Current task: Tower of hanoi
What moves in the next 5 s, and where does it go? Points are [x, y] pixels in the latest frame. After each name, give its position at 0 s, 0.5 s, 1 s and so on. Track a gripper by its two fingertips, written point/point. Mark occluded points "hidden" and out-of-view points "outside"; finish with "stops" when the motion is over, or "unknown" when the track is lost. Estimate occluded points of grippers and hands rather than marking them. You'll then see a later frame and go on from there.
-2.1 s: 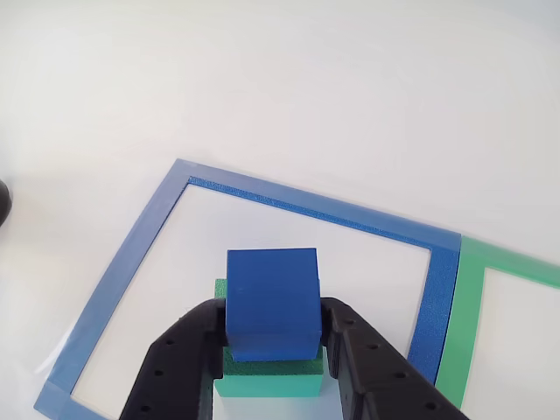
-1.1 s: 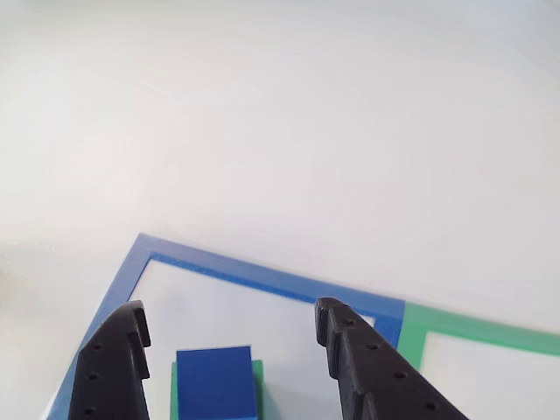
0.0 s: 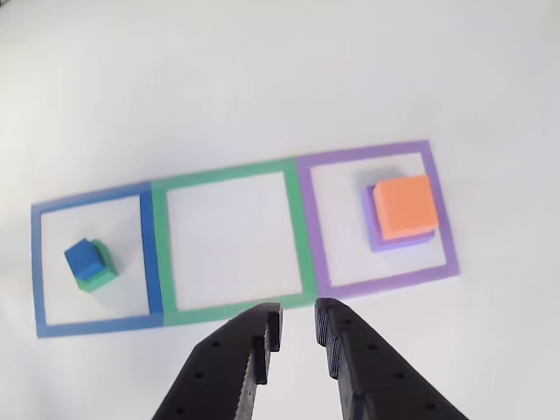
small blue cube: [86, 260] [4, 278] hidden hidden hidden hidden hidden hidden hidden hidden hidden
orange block: [405, 207] [299, 132] [218, 215] [196, 271] [174, 327] [180, 323] [186, 319] [192, 315] [209, 323] [226, 327] [240, 317]
green cube: [95, 267] [12, 281] hidden hidden hidden hidden hidden hidden hidden hidden hidden
black robot gripper: [276, 305]/[321, 301] [207, 302]/[322, 301] [79, 312]/[322, 301] [58, 317]/[322, 301] [38, 322]/[322, 301] [35, 322]/[322, 301] [33, 323]/[322, 301] [31, 323]/[322, 301] [66, 315]/[322, 301] [105, 308]/[323, 301] [150, 303]/[325, 301]

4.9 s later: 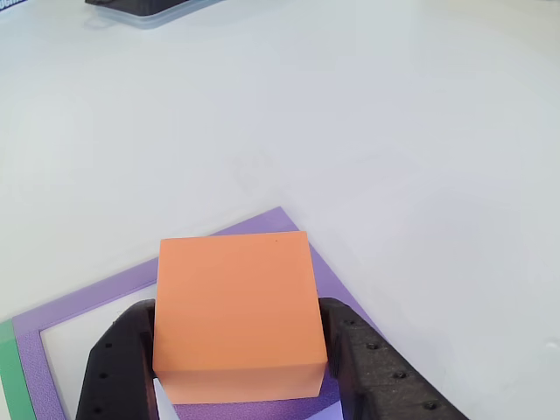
small blue cube: hidden hidden hidden [30, 282] [58, 238] [16, 288] [0, 331] [0, 348] hidden hidden hidden
orange block: [240, 317] [240, 317] [240, 317] [240, 317] [240, 317] [240, 317] [240, 317] [240, 317] [240, 317] [239, 316] [243, 352]
green cube: hidden hidden hidden [43, 286] [69, 245] [27, 296] [4, 337] [0, 350] hidden hidden hidden

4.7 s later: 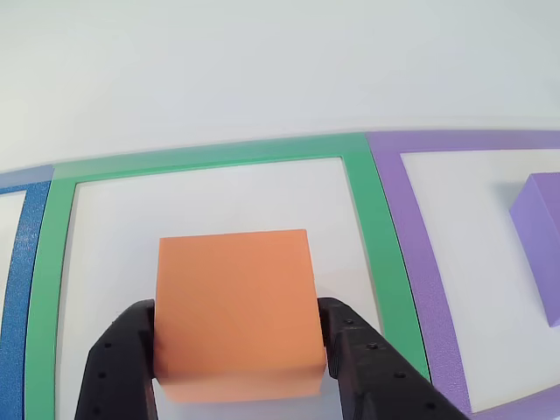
small blue cube: hidden hidden [22, 347] [94, 250] [154, 197] [173, 138] [171, 176] [180, 235] [198, 279] [227, 304] [249, 333]
orange block: [239, 316] [246, 377] [254, 361] [281, 263] [322, 225] [352, 180] [403, 246] [466, 328] [520, 387] [557, 417] [558, 418]
green cube: hidden hidden [29, 352] [104, 258] [159, 207] [177, 149] [176, 192] [184, 259] [200, 310] [227, 338] [245, 369]
black robot gripper: [150, 303]/[324, 301] [144, 303]/[323, 301] [203, 304]/[322, 301] [272, 305]/[321, 301] [277, 305]/[321, 301] [200, 303]/[322, 301] [113, 307]/[322, 301] [93, 309]/[322, 301] stops

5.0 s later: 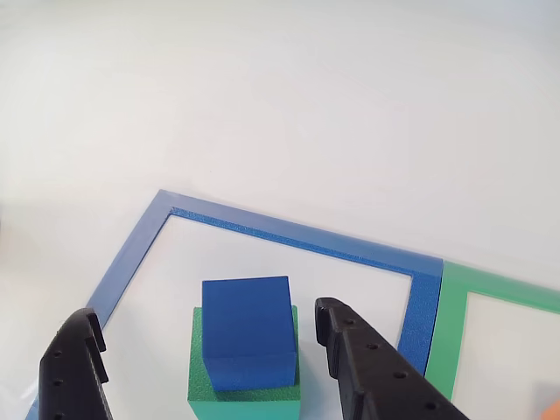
small blue cube: [249, 333] [259, 334] [268, 334] [273, 335] stops
orange block: [558, 418] hidden hidden hidden hidden [372, 270] [272, 203] [132, 273] [46, 378] [23, 418] hidden
green cube: [245, 369] [253, 373] [262, 377] [262, 395] [254, 407] [184, 228] [109, 205] [24, 262] hidden hidden hidden
black robot gripper: [89, 310]/[322, 301] [143, 306]/[323, 301] [196, 303]/[324, 301] [219, 302]/[325, 301] stops

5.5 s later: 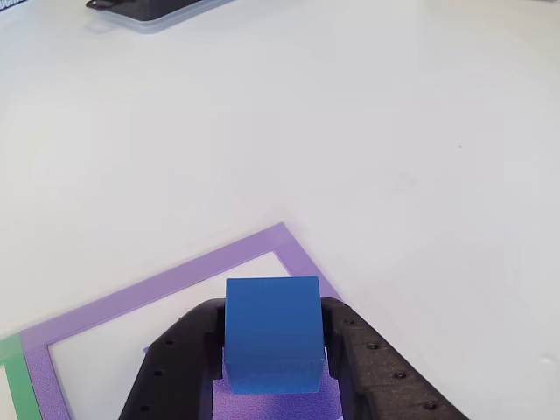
small blue cube: [274, 335] [273, 341] [272, 347] [316, 277] [371, 189] [439, 150] [524, 177] hidden hidden hidden hidden
orange block: hidden hidden hidden hidden [179, 270] [269, 185] [355, 169] [423, 262] [481, 356] [529, 395] [555, 407]
green cube: hidden hidden hidden hidden [21, 303] [107, 190] [177, 136] [187, 204] [187, 282] [192, 311] [201, 318]
black robot gripper: [220, 302]/[326, 301] [185, 303]/[324, 301] [150, 303]/[322, 301] [201, 304]/[322, 301] [275, 305]/[321, 301] [277, 305]/[321, 301] [202, 303]/[322, 301] [111, 310]/[322, 301] [53, 317]/[322, 301] [48, 318]/[322, 301] [48, 318]/[322, 301]

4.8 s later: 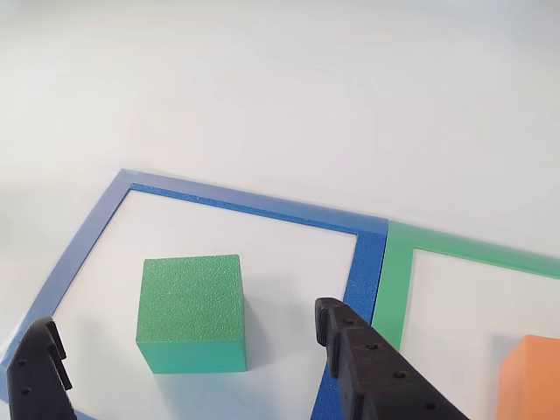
small blue cube: hidden hidden hidden hidden hidden hidden hidden [464, 180] [436, 136] [480, 205] [531, 252]
orange block: [553, 402] [558, 413] hidden hidden hidden [524, 397] [388, 288] [289, 204] [232, 191] [209, 291] [227, 348]
green cube: [192, 314] [215, 324] [245, 326] [253, 325] stops
black robot gripper: [48, 318]/[322, 301] [48, 318]/[322, 301] [57, 317]/[322, 301] [129, 306]/[323, 301] [184, 302]/[325, 301] stops

